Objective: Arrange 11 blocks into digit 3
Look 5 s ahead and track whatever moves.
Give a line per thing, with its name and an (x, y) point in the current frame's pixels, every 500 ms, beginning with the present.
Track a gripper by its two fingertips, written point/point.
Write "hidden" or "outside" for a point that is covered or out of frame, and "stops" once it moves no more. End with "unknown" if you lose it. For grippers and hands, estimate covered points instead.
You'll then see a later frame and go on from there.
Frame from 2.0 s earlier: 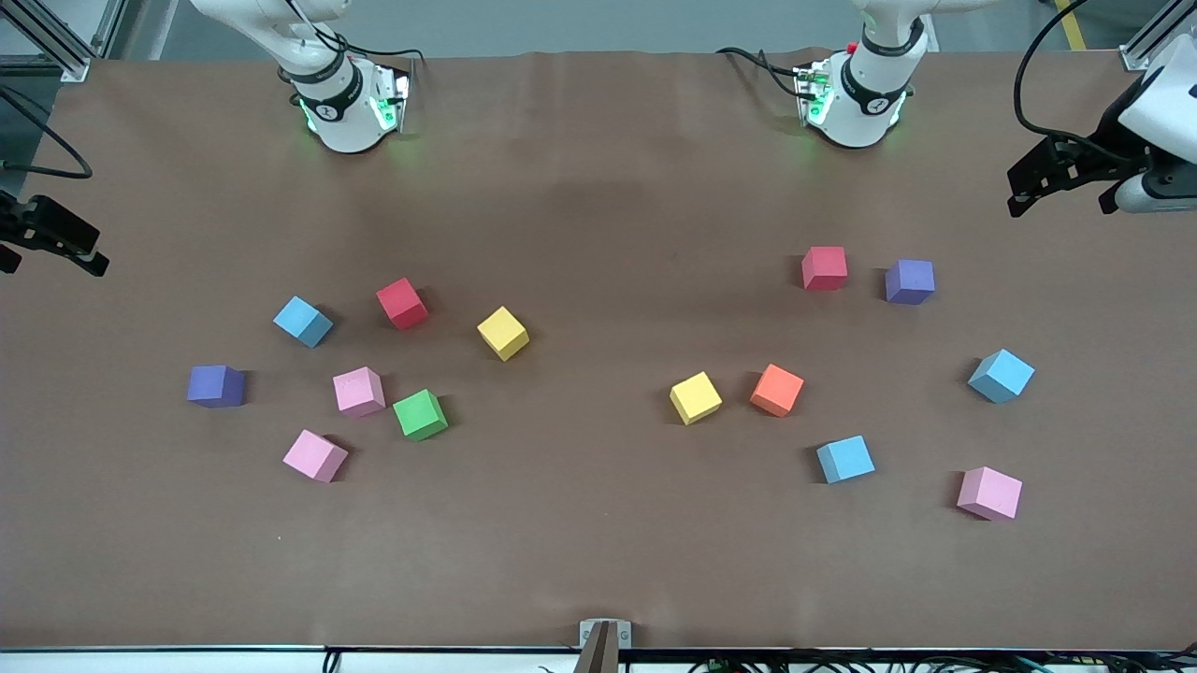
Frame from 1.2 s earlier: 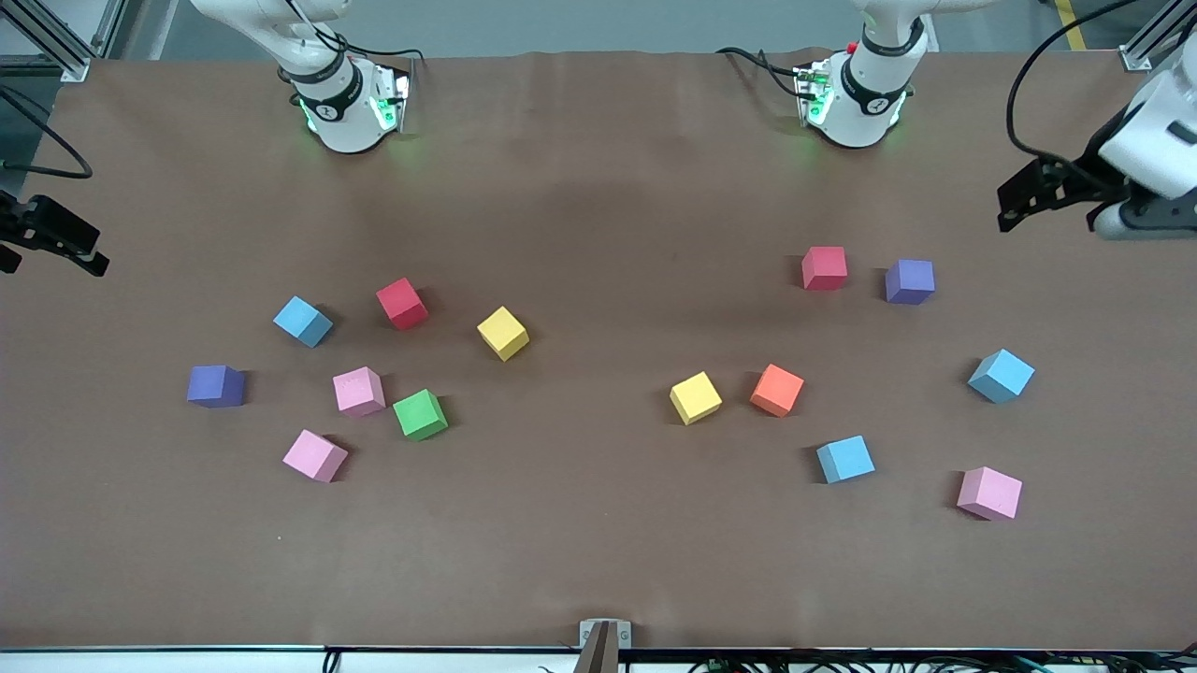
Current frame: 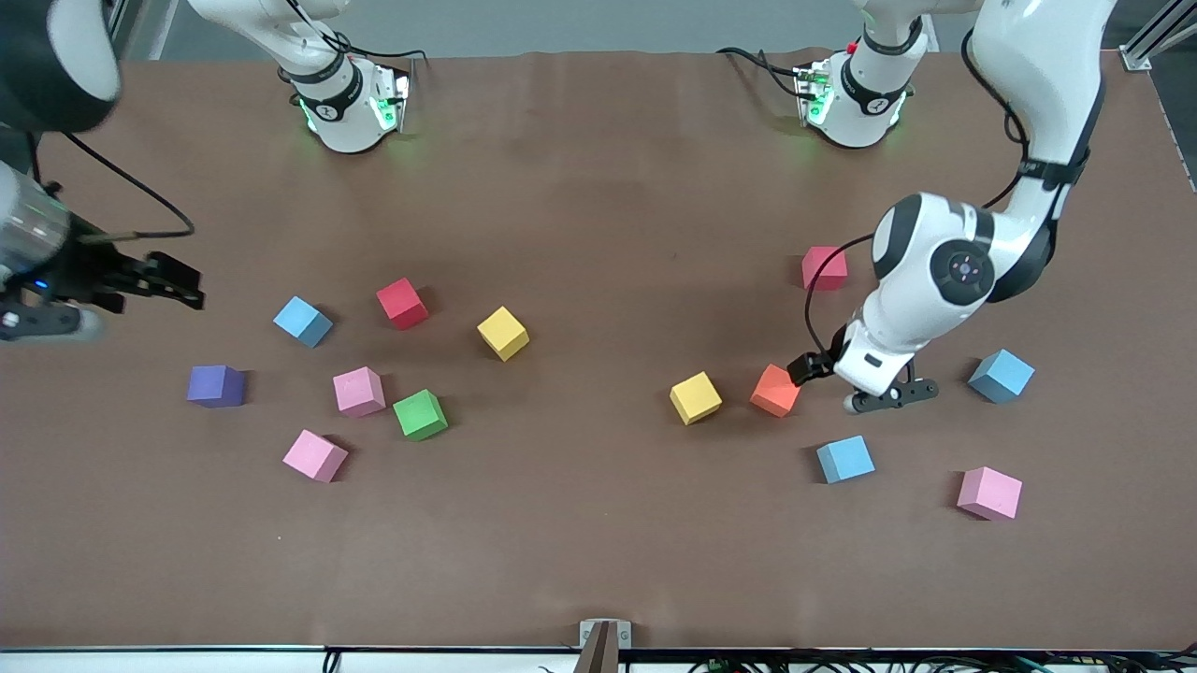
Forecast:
orange block: (776, 391) (776, 391) (776, 391) (776, 391) (776, 391) (778, 389) (737, 322) (661, 255) (620, 240) (607, 238) (602, 240)
robot's left gripper: (804, 370)/(855, 358) (799, 399)/(834, 369) (800, 400)/(824, 359) (784, 390)/(807, 348) (781, 395)/(803, 354) (784, 390)/(798, 365) (743, 327)/(767, 306) (657, 249)/(685, 239) (610, 227)/(638, 225) (601, 225)/(628, 224) (597, 226)/(623, 226)
robot's right gripper: (124, 305)/(198, 302) (227, 352)/(290, 345) (343, 335)/(400, 348) (431, 312)/(473, 348) (448, 307)/(488, 344) (466, 308)/(506, 343) (472, 318)/(510, 354) (486, 318)/(520, 353) (481, 314)/(513, 349) stops

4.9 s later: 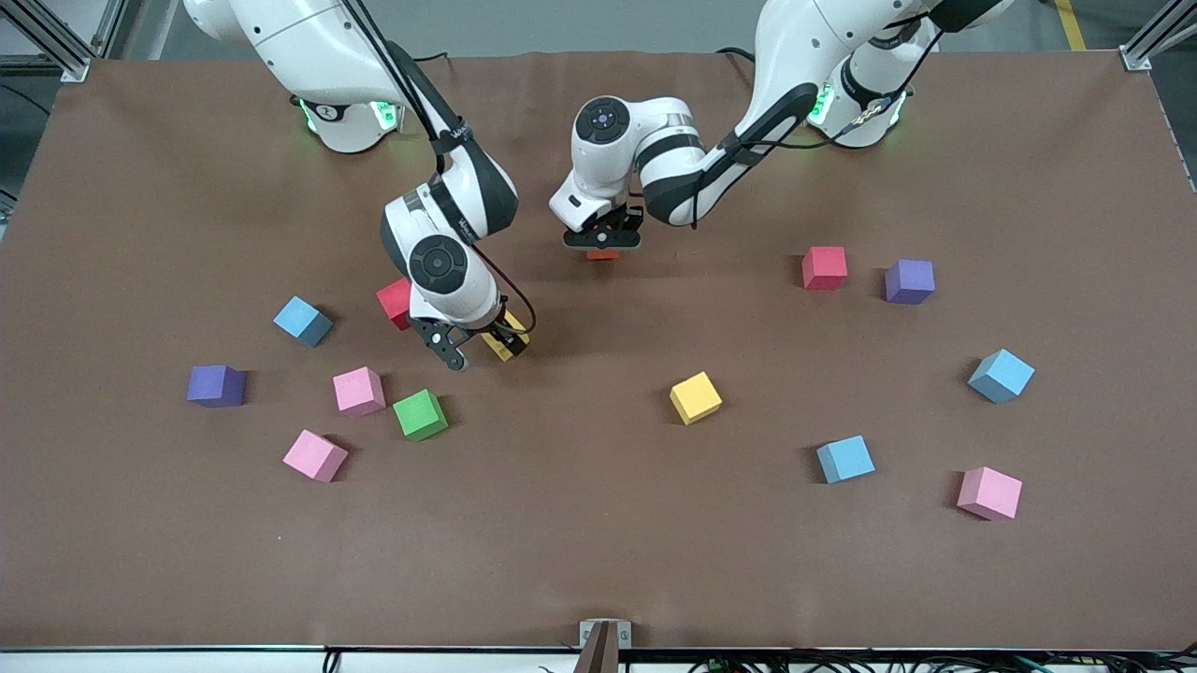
yellow block: (503, 333) (503, 333) (499, 332) (492, 336) (489, 294) (512, 266) (535, 251) (547, 253) (558, 250) stops
robot's left gripper: (597, 226)/(624, 225) (595, 228)/(622, 228) (584, 240)/(630, 240) (615, 301)/(666, 292) (674, 384)/(723, 363) (690, 410)/(737, 389) (690, 406)/(734, 383) (680, 395)/(723, 372) (689, 392)/(727, 370) (691, 395)/(728, 373) (701, 387)/(725, 369)
robot's right gripper: (480, 309)/(512, 343) (484, 308)/(516, 341) (490, 316)/(510, 337) (482, 324)/(499, 345) (485, 281)/(496, 308) (507, 249)/(511, 277) (537, 235)/(536, 262) (550, 239)/(550, 265) (561, 234)/(560, 260) stops

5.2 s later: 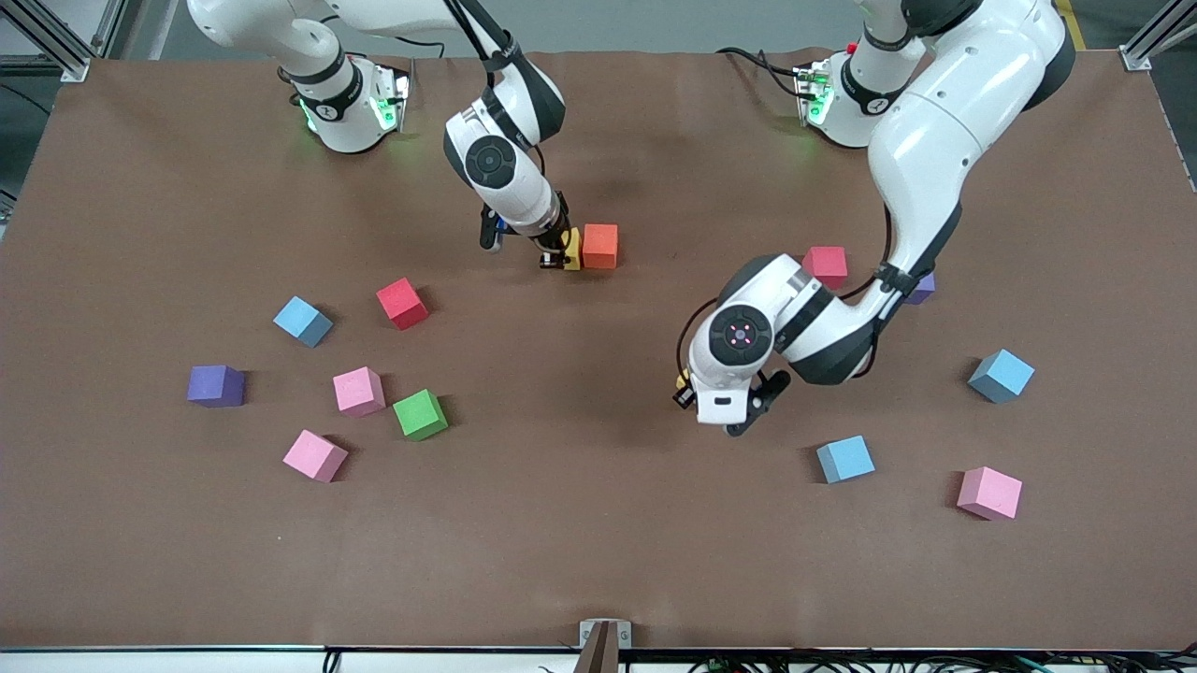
yellow block: (700, 385) (692, 331) (687, 289) (670, 272) (649, 258) (639, 249) stops
robot's left gripper: (702, 378)/(721, 357) (694, 327)/(706, 301) (693, 289)/(696, 261) (676, 269)/(674, 243) (655, 255)/(657, 230) (646, 245)/(648, 220) (646, 247)/(648, 223) (644, 249)/(646, 224) (642, 248)/(644, 223) (640, 249)/(642, 224) (633, 254)/(636, 219)
robot's right gripper: (566, 234)/(564, 259) (568, 234)/(566, 260) (569, 230)/(564, 262) (572, 224)/(565, 269) (555, 213)/(547, 262) (466, 264)/(473, 316) (388, 352)/(423, 388) (383, 370)/(432, 390) (367, 404)/(424, 399) (375, 423)/(428, 405) (383, 422)/(432, 402)

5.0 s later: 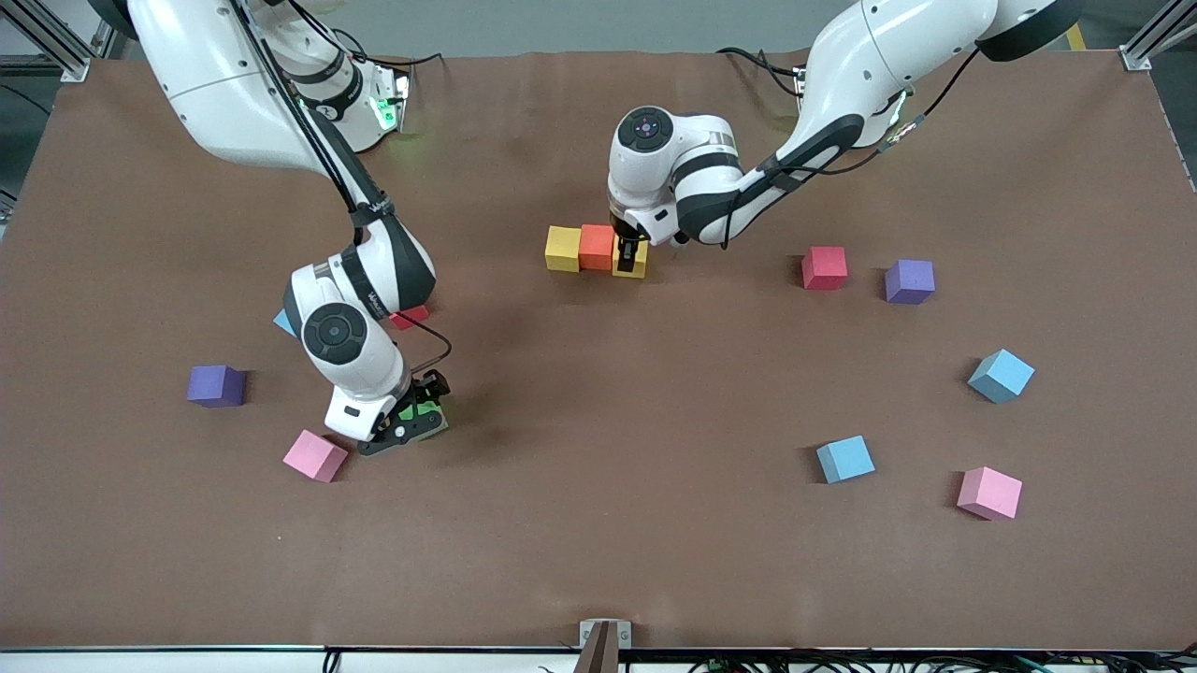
green block: (421, 415) (421, 415) (421, 415) (421, 415) (422, 415) (446, 398) (498, 359) (534, 325) (552, 308) (554, 300) (561, 289)
robot's left gripper: (634, 254)/(636, 220) (631, 256)/(635, 213) (614, 251)/(621, 206) (633, 297)/(647, 249) (686, 360)/(721, 314) (731, 373)/(784, 339) (822, 355)/(889, 333) (937, 280)/(1019, 277) (979, 218)/(1065, 221) stops
robot's right gripper: (383, 422)/(432, 402) (389, 420)/(437, 401) (391, 424)/(438, 406) (394, 426)/(438, 408) (402, 425)/(432, 412) (412, 419)/(444, 409) (474, 363)/(505, 358) (513, 321)/(544, 317) (533, 300)/(563, 299) (536, 296)/(566, 297) (544, 285)/(574, 287)

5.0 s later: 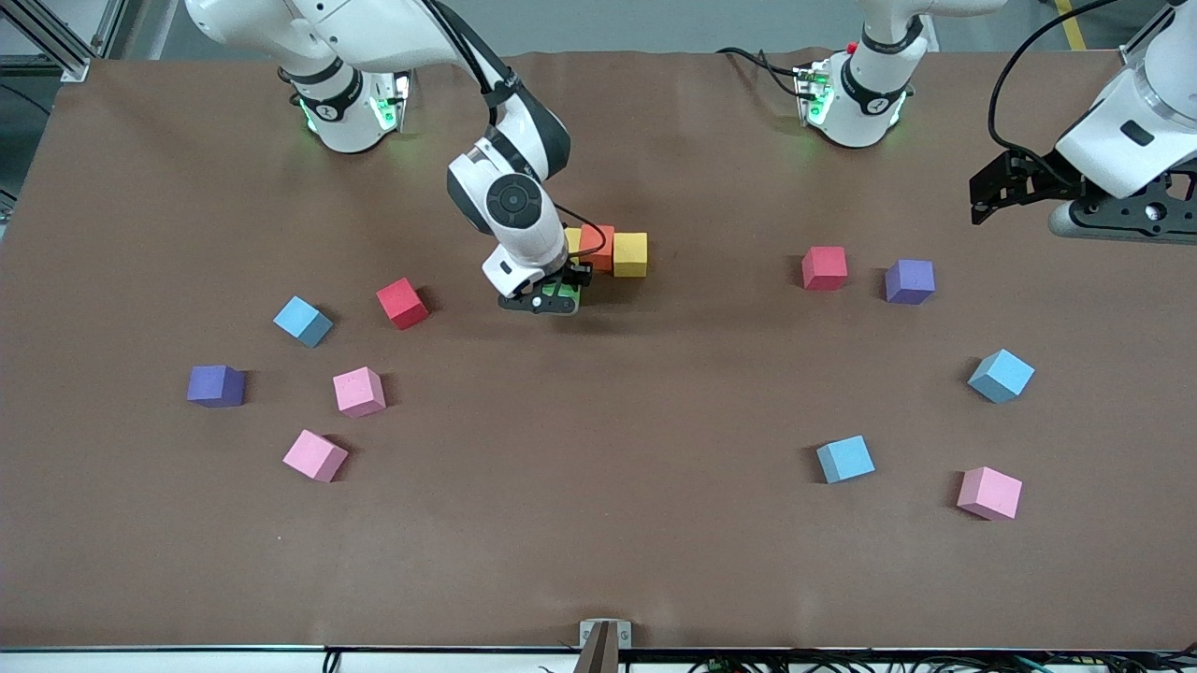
robot's left gripper: (974, 218)/(1059, 221) (1003, 219)/(1089, 219) (1015, 218)/(1102, 218) (1014, 218)/(1101, 218) (1011, 218)/(1098, 219) (1012, 220)/(1099, 220) (1013, 223)/(1101, 223) (1011, 224)/(1098, 225) (1012, 224)/(1099, 225) (1020, 224)/(1107, 224) (1029, 224)/(1117, 222)

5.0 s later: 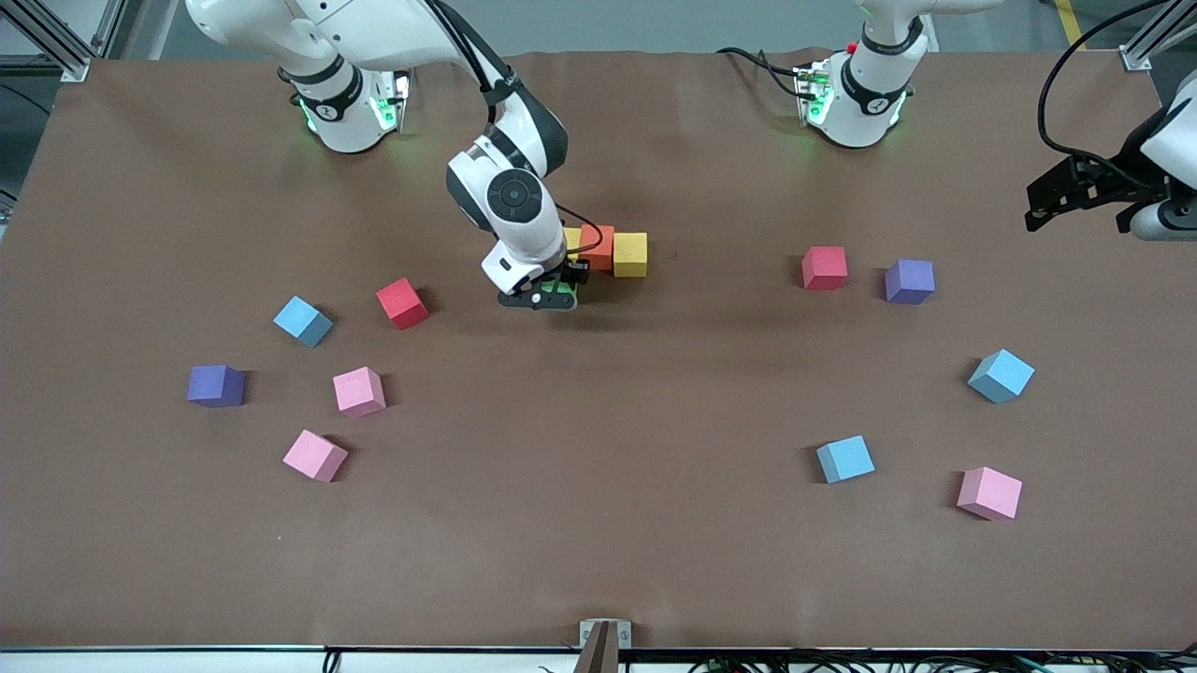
robot's left gripper: (1029, 224)/(1117, 222) (1029, 224)/(1117, 222) (1024, 231)/(1113, 231) (1026, 231)/(1114, 230) (1043, 202)/(1133, 199) (1044, 197)/(1135, 194) (1033, 218)/(1122, 216) (1027, 220)/(1116, 219) stops
robot's right gripper: (541, 284)/(570, 285) (539, 282)/(568, 283) (539, 282)/(569, 284) (539, 282)/(569, 284) (542, 281)/(571, 283) (543, 279)/(574, 281) (532, 273)/(579, 277) (444, 320)/(495, 336) (320, 380)/(368, 398) (299, 402)/(349, 398) (316, 395)/(366, 388)

